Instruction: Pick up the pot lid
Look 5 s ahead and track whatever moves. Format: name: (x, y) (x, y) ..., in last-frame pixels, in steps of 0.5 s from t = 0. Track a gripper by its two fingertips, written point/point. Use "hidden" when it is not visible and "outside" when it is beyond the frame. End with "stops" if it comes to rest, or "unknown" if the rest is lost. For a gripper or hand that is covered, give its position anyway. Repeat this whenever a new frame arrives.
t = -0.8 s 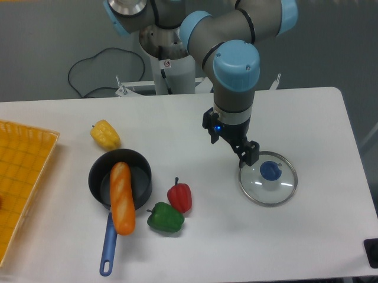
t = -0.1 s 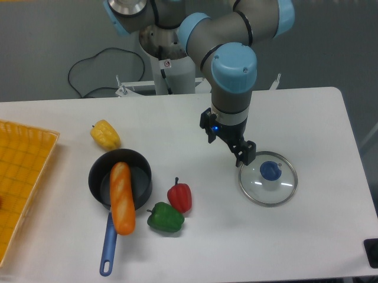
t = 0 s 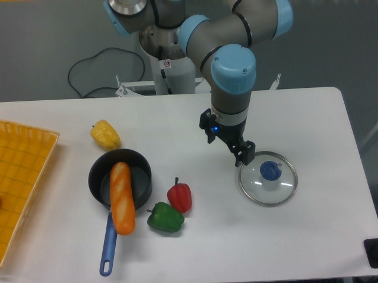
gripper: (237, 164)/(211, 142) (235, 166)/(209, 146) (240, 164)/(213, 146) (243, 173)/(218, 152) (254, 177)/(232, 153) (268, 176)/(248, 152) (277, 182)/(257, 158) (284, 189)/(265, 163) (284, 192)/(266, 166) (283, 190)/(266, 164) (283, 185)/(267, 160)

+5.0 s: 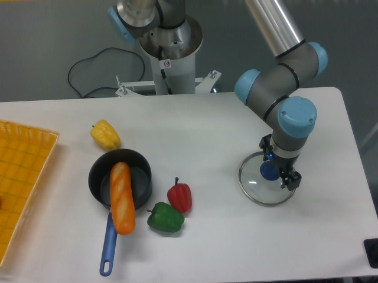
glass pot lid with blue knob: (268, 179) (268, 179) (268, 179) (268, 179) (268, 179) (268, 179) (269, 179) (271, 180) (268, 176) (263, 171) (259, 166)
gripper: (283, 185)/(267, 160) (283, 185)/(267, 160) (281, 185)/(265, 160) (280, 185)/(265, 160) (278, 184)/(263, 160) (277, 184)/(263, 161) (277, 183)/(265, 164) (277, 183)/(268, 166) (279, 183)/(269, 166) (277, 178)/(267, 161) (266, 172)/(256, 155)

